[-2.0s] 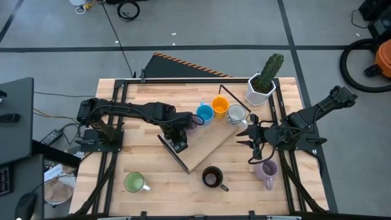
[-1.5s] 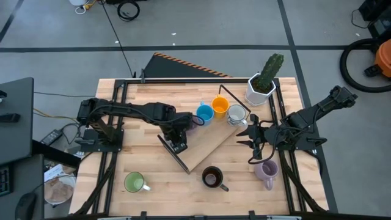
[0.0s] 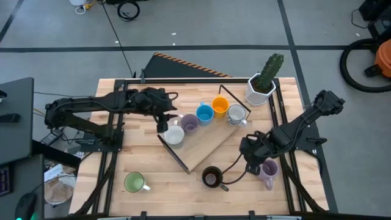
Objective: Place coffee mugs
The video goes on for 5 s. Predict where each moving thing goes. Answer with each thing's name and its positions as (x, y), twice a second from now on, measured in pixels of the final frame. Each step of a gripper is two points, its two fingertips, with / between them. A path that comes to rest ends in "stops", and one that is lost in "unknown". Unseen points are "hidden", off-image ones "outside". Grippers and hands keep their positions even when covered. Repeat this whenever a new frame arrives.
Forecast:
robot's right gripper: (247, 159)/(248, 154) (262, 174)/(266, 169) (262, 177)/(266, 171) (259, 174)/(259, 173) (244, 157)/(244, 155) (227, 142)/(227, 141) (223, 137)/(223, 135) (223, 137)/(223, 135) (222, 136)/(222, 134) (219, 135)/(219, 131) (219, 135)/(219, 131)

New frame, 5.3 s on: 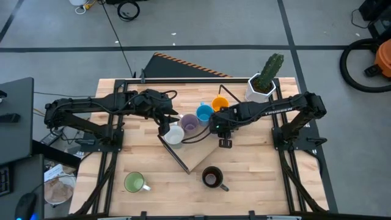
dark metallic mug: (213, 178) (213, 178) (213, 178) (213, 178) (213, 178) (214, 173) (215, 164) (207, 147) (206, 140) (206, 138) (206, 136)
robot's left gripper: (178, 114)/(179, 119) (177, 115)/(178, 120) (176, 117)/(177, 122) (172, 117)/(174, 122) (169, 118)/(170, 123) (169, 120)/(170, 125) (169, 120)/(170, 125) (169, 125)/(169, 130) (164, 125)/(164, 129) stops
robot's right gripper: (218, 134)/(218, 129) (216, 148)/(214, 139) (217, 175)/(214, 167) (212, 193)/(209, 184) (211, 193)/(210, 185) (215, 187)/(215, 185) (217, 176)/(216, 174) (209, 159)/(208, 157) (207, 153)/(207, 151) (207, 150)/(206, 149) (206, 148)/(206, 146)

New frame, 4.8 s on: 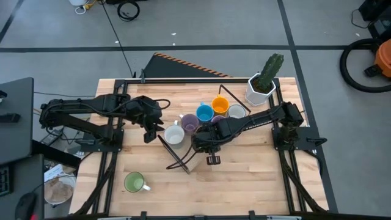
green and white mug: (136, 182) (136, 182) (136, 182) (136, 182) (136, 182) (136, 182) hidden hidden hidden hidden (192, 193)
robot's left gripper: (164, 124)/(164, 129) (164, 124)/(164, 129) (165, 133)/(165, 137) (153, 165)/(152, 171) (142, 186)/(143, 192) (140, 182)/(143, 187) (144, 179)/(147, 183) (145, 184)/(146, 185) (163, 190)/(163, 190) (176, 200)/(176, 200) (196, 188)/(196, 188)
robot's right gripper: (206, 148)/(206, 146) (207, 148)/(207, 144) (209, 154)/(208, 147) (220, 155)/(219, 148) (221, 147)/(220, 140) (218, 143)/(217, 136) (218, 144)/(217, 137) (218, 144)/(217, 137) (222, 143)/(221, 136) (229, 137)/(229, 129) (231, 133)/(231, 125)

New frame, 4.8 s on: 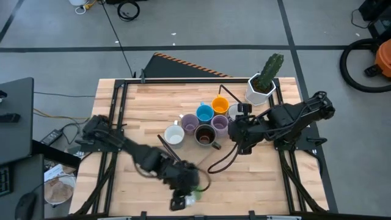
green and white mug: (192, 193) hidden hidden hidden (194, 153) stops
robot's left gripper: (189, 195)/(189, 195) (202, 171)/(202, 171) (197, 158)/(197, 158) (194, 156)/(194, 157) (196, 156)/(196, 156) (198, 157)/(199, 158) (199, 160)/(201, 163) (198, 155)/(200, 159) (191, 135)/(191, 140) (194, 119)/(195, 123) (188, 116)/(188, 120)
robot's right gripper: (230, 133)/(230, 125) (231, 132)/(231, 125) (230, 132)/(231, 125) (231, 133)/(231, 125) (230, 133)/(230, 125) (231, 135)/(231, 127) (234, 139)/(233, 132) (239, 145)/(238, 138) (242, 151)/(241, 144) (246, 148)/(245, 141) (250, 143)/(248, 137)

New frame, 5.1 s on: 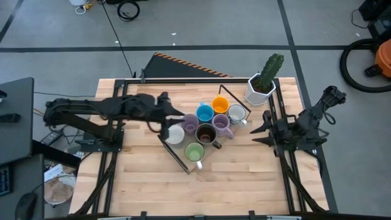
robot's left gripper: (185, 115)/(185, 120) (170, 109)/(171, 112) (159, 108)/(159, 112) (155, 109)/(155, 113) (151, 107)/(152, 110) (152, 111)/(152, 114) stops
robot's right gripper: (251, 140)/(249, 134) (253, 129)/(252, 126) (249, 124)/(249, 124) (246, 123)/(246, 123) (245, 117)/(245, 116) stops

